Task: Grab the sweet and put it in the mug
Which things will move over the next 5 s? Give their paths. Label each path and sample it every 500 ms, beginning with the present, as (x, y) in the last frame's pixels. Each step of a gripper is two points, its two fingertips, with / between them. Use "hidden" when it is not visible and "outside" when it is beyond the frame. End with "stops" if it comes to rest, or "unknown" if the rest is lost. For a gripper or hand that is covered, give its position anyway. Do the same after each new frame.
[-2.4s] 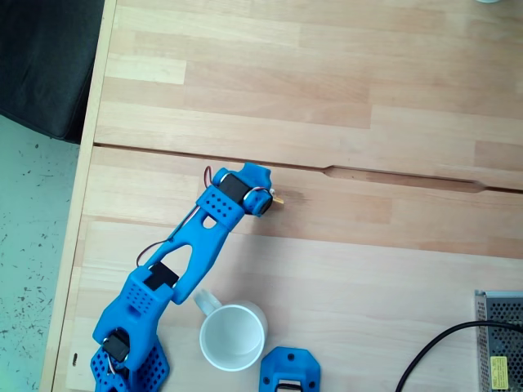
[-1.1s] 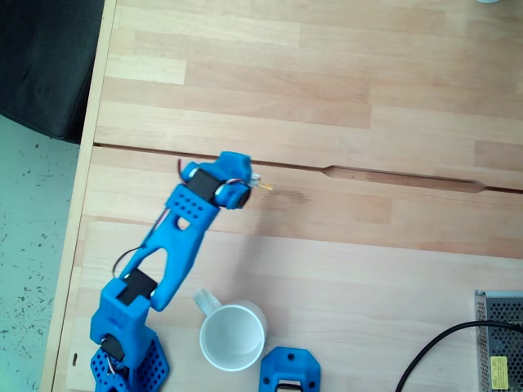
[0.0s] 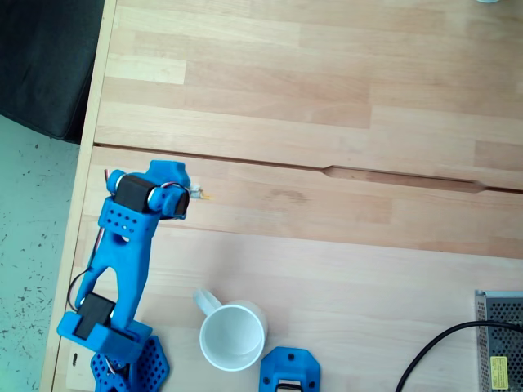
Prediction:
white and yellow wrapped sweet: (187, 191) (183, 222) (211, 259) (215, 293) (213, 331) (210, 341) (208, 344) (208, 345) (211, 345) (212, 344) (236, 332)
blue robot gripper: (188, 185)/(185, 198) (184, 215)/(179, 229) (212, 253)/(204, 265) (218, 288)/(208, 298) (217, 327)/(205, 335) (216, 337)/(204, 345) (215, 340)/(202, 348) (215, 341)/(203, 350) (217, 341)/(204, 350) (218, 340)/(205, 350) (220, 340)/(198, 357)

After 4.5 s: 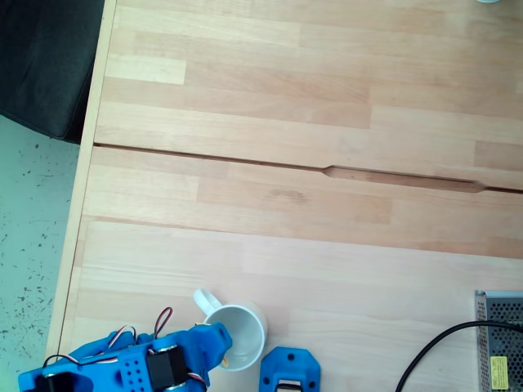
white and yellow wrapped sweet: (212, 344) (236, 332) stops
blue robot gripper: (218, 340)/(205, 350) (220, 340)/(198, 357) (220, 340)/(198, 357) (214, 315)/(195, 335) (156, 284)/(145, 305) (124, 277)/(118, 298) (127, 296)/(123, 316) (128, 295)/(124, 312) (131, 290)/(127, 305) (148, 278)/(146, 287) (148, 275)/(146, 283)

